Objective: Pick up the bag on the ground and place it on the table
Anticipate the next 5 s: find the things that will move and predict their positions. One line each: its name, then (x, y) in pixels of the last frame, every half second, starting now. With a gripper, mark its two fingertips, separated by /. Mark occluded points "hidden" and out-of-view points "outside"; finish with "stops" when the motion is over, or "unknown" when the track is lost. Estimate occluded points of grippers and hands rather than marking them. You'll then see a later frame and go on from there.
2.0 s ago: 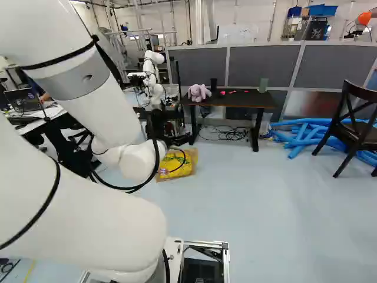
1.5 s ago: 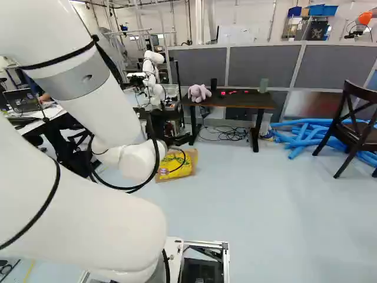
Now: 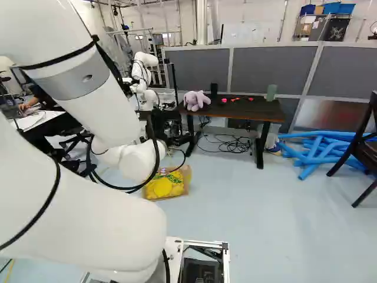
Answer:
tan tote bag with yellow lemon print: (167, 183) (169, 189) (175, 197) (175, 202) stops
black two-finger gripper: (147, 166)/(145, 157) (147, 166)/(145, 157) (147, 166)/(145, 157) (148, 164)/(146, 156) (149, 162)/(148, 153) (153, 160)/(152, 151) (156, 157)/(156, 148) (158, 157)/(159, 149) (161, 158)/(162, 150) (162, 161)/(163, 153) (164, 167)/(165, 158)

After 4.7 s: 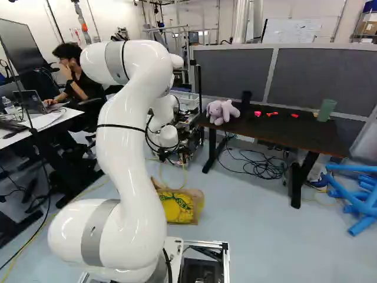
black two-finger gripper: (163, 163)/(164, 154) (165, 170)/(166, 161) (168, 177)/(169, 167) (171, 183)/(172, 174) (173, 189)/(174, 179) (174, 193)/(174, 182) (174, 196)/(175, 185) (172, 199)/(173, 188) (171, 201)/(172, 190) (172, 201)/(173, 192) (174, 198)/(174, 194)

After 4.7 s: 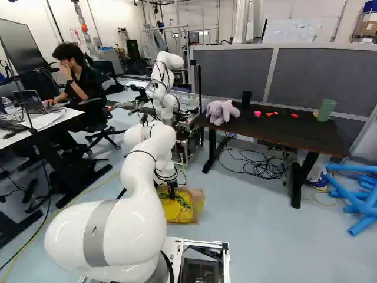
black two-finger gripper: (173, 200)/(173, 193) (174, 196)/(175, 194) (174, 196)/(175, 193) (174, 195)/(174, 193) (172, 195)/(173, 193) (171, 196)/(171, 193) (168, 197)/(168, 195) (165, 200)/(166, 198) (165, 201)/(166, 198) (167, 198)/(169, 196) (170, 194)/(171, 192)

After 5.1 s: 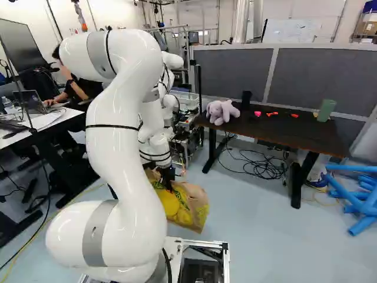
tan tote bag with yellow lemon print: (176, 203) (178, 198) (179, 192) (179, 188) (178, 184) (177, 181) (175, 175) (173, 168) (172, 162) (170, 157) (168, 152)
black two-finger gripper: (171, 193)/(172, 191) (174, 187)/(175, 186) (175, 183)/(176, 181) (175, 178)/(177, 176) (174, 174)/(176, 172) (173, 170)/(175, 168) (172, 165)/(173, 163) (170, 158)/(172, 156) (168, 151)/(170, 149) (166, 144)/(167, 142) (162, 135)/(164, 134)

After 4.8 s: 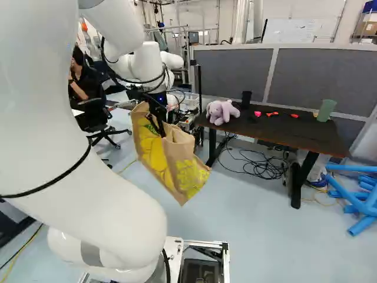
tan tote bag with yellow lemon print: (169, 154) (167, 149) (165, 143) stops
black two-finger gripper: (164, 139)/(166, 137) (159, 130)/(162, 128) (157, 120)/(159, 119) stops

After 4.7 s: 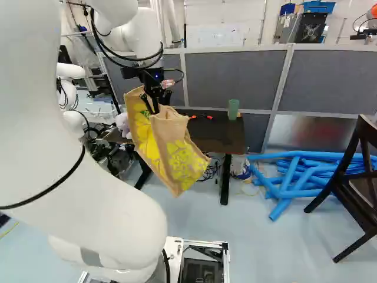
tan tote bag with yellow lemon print: (166, 142) (167, 141) (169, 140) (177, 135) (185, 130) (193, 125) (200, 122) (205, 121) (206, 124) (206, 127) (207, 130)
black two-finger gripper: (157, 119)/(159, 117) (158, 118)/(160, 116) (160, 116)/(163, 115) (169, 112)/(171, 110) (177, 108)/(180, 106) (186, 104)/(188, 102) (194, 107)/(196, 105) (200, 112)/(202, 110) (201, 115)/(203, 114) (198, 117)/(206, 113) (194, 119)/(210, 109)

